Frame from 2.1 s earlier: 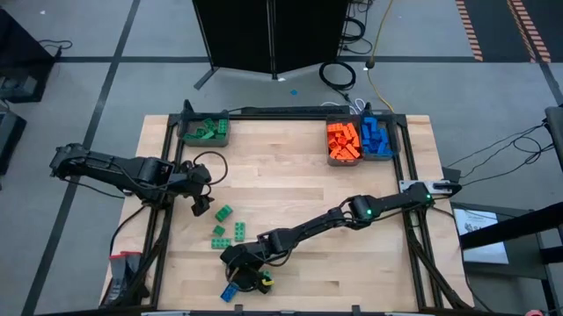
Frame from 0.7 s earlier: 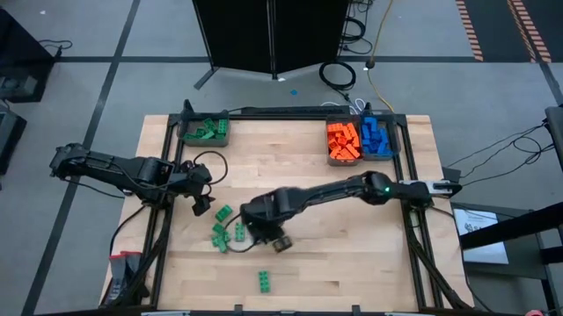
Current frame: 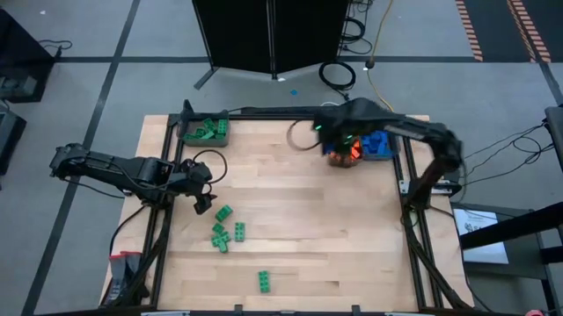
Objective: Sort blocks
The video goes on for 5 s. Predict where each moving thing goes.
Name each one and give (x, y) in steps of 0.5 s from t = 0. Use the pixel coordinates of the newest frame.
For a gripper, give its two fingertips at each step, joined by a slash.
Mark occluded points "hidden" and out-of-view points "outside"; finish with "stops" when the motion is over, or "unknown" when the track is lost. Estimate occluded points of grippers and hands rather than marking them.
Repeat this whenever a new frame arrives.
green brick: (264, 282) (264, 282) (264, 282) (264, 282) (264, 282) (264, 282) (264, 282) (264, 282) (259, 272) (249, 250) (251, 237)
robot's right gripper: (339, 151)/(340, 143) (372, 135)/(377, 130) (373, 135)/(381, 129) (329, 138)/(334, 130) (273, 202)/(267, 188) (261, 249)/(252, 238) (260, 267)/(248, 259) (262, 281)/(250, 275) (264, 285)/(253, 279) (249, 249)/(244, 240) (248, 226)/(245, 217)

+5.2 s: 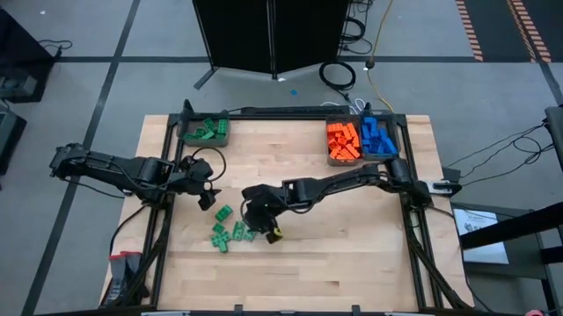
green brick: (252, 232) (251, 233) (251, 233) (252, 233) (247, 203) (255, 154) (251, 158) stops
robot's left gripper: (212, 174)/(221, 190) (212, 174)/(221, 189) (212, 174)/(221, 189) (212, 174)/(221, 189) (226, 170)/(235, 184) (233, 153)/(240, 162) (235, 153)/(241, 157) (241, 160)/(247, 166) (244, 157)/(248, 164) stops
robot's right gripper: (247, 230)/(243, 221) (255, 241)/(246, 228) (255, 237)/(246, 225) (258, 234)/(255, 228) (248, 206)/(246, 199) (258, 158)/(258, 151) (254, 163)/(254, 155) (249, 163)/(248, 155) stops

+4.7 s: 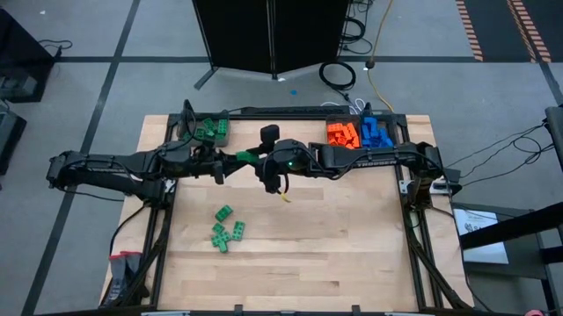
green brick: (247, 157) (247, 158) (240, 153) (214, 128) hidden hidden hidden (209, 126) stops
green brick: (238, 231) (238, 231) (238, 231) (238, 231) (238, 231) (238, 231) (238, 231) (239, 231) (245, 231) (253, 230) (255, 226)
robot's left gripper: (245, 158)/(247, 162) (245, 158)/(246, 160) (244, 155)/(245, 157) (212, 127)/(216, 127) (196, 122)/(204, 122) (215, 128)/(229, 129) (202, 138)/(214, 141) (197, 147)/(209, 151) stops
robot's right gripper: (248, 160)/(247, 152) (247, 163)/(246, 155) (249, 160)/(248, 150) (261, 157)/(261, 137) (267, 157)/(266, 139) (265, 193)/(260, 175) (237, 229)/(228, 213) (227, 240)/(219, 224) (244, 240)/(235, 227) (257, 239)/(247, 227) (264, 230)/(253, 219)

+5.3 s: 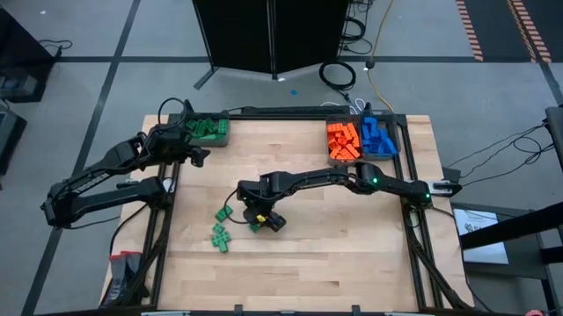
green brick: (256, 224) (252, 193) (247, 161) (243, 130) (242, 131) (242, 130) (240, 129) (217, 124) stops
robot's left gripper: (197, 148)/(209, 151) (199, 145)/(211, 148) (214, 133)/(220, 135) (231, 131)/(236, 133) (242, 131)/(247, 134) (245, 133)/(246, 134) (243, 131)/(244, 132) (209, 122)/(212, 122) (202, 125)/(215, 124) (219, 161)/(231, 169) (209, 188)/(219, 200)
robot's right gripper: (261, 225)/(252, 215) (261, 219)/(257, 214) (256, 157)/(254, 150) (247, 133)/(247, 125) (247, 135)/(247, 127) (248, 135)/(247, 127) (249, 139)/(248, 125) (259, 140)/(258, 119) (264, 147)/(263, 129) (272, 170)/(266, 152) (278, 172)/(272, 153)

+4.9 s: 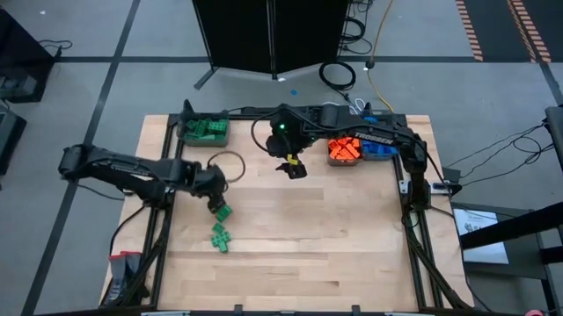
green brick: (223, 213) (223, 213) (223, 213) (223, 213) (221, 213) (220, 211) (221, 207) (225, 199) (237, 182) (247, 169) (243, 172)
robot's left gripper: (213, 185)/(222, 197) (198, 205)/(208, 218) (191, 217)/(201, 229) (190, 219)/(201, 230) (192, 218)/(204, 229) (195, 215)/(207, 227) (198, 214)/(209, 225) (206, 203)/(218, 214) (216, 183)/(225, 193) (213, 172)/(213, 166) (224, 174)/(221, 165)
robot's right gripper: (276, 170)/(270, 151) (263, 190)/(255, 172) (230, 213)/(224, 194) (223, 220)/(216, 204) (223, 216)/(215, 201) (224, 220)/(218, 207) (221, 215)/(220, 212) (232, 200)/(231, 198) (247, 180)/(246, 177) (252, 172)/(251, 169) (244, 177)/(243, 174)

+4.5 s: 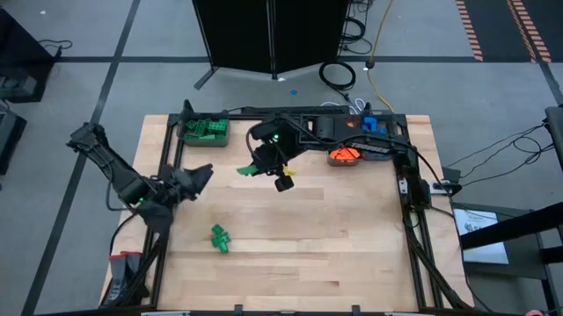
green brick: (247, 169) (243, 172) (240, 174) (238, 175) (238, 175) (241, 167) (245, 156) (245, 164) (243, 171) stops
robot's left gripper: (213, 172)/(213, 166) (224, 174)/(221, 165) (231, 171)/(230, 165) (238, 172)/(237, 169) stops
robot's right gripper: (252, 172)/(251, 169) (244, 177)/(243, 174) (241, 175)/(240, 172) (240, 179)/(239, 176) (239, 174)/(238, 171) (242, 165)/(241, 162) (250, 160)/(249, 157) (251, 162)/(250, 159) (247, 172)/(246, 169) stops

